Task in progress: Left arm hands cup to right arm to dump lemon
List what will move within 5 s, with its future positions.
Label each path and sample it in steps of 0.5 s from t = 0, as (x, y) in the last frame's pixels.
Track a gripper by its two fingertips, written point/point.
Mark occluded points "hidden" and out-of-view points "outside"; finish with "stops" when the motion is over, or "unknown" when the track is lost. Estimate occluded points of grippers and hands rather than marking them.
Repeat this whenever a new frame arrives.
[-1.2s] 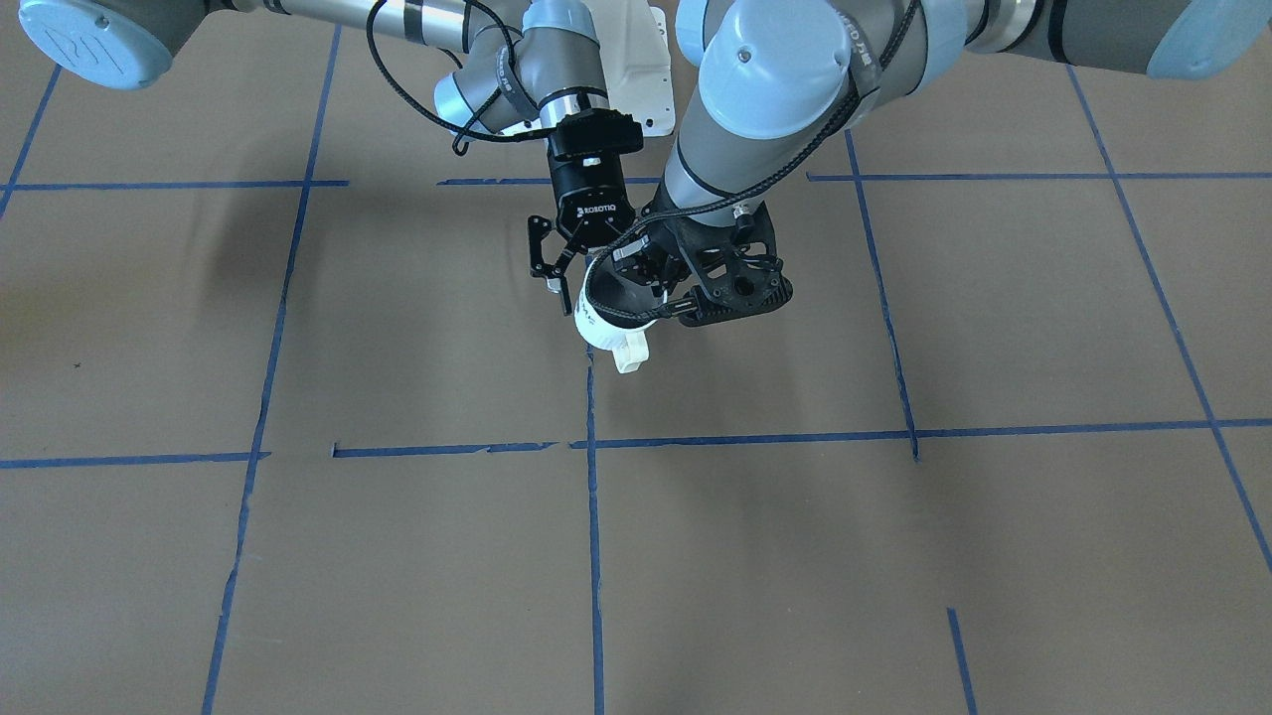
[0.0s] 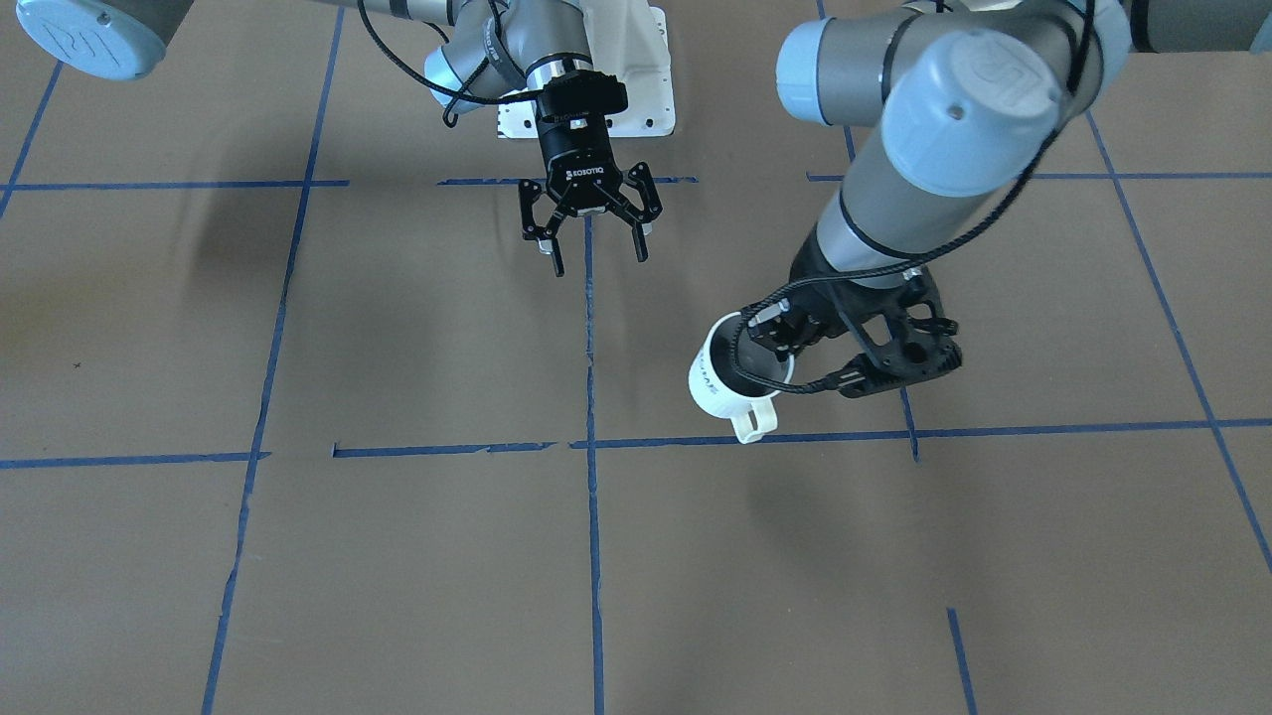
white mug: (737, 373) (862, 346) (987, 318) (1032, 315) (1041, 323) (1050, 330) stops
robot's left gripper: (784, 354)/(781, 355) (959, 361)/(955, 361) (1066, 309)/(1063, 309) (1099, 289)/(1096, 289) (1106, 308)/(1104, 308) (1111, 316)/(1089, 316) (1160, 303)/(1088, 300) outside/(1222, 272) outside outside outside
robot's right gripper: (642, 261)/(565, 276) (611, 306)/(527, 323) (528, 352)/(434, 375) (490, 369)/(396, 398) (491, 365)/(395, 394) (489, 363)/(394, 392) (490, 368)/(395, 398) (454, 399)/(364, 429) (308, 417)/(216, 455) (34, 389)/outside outside

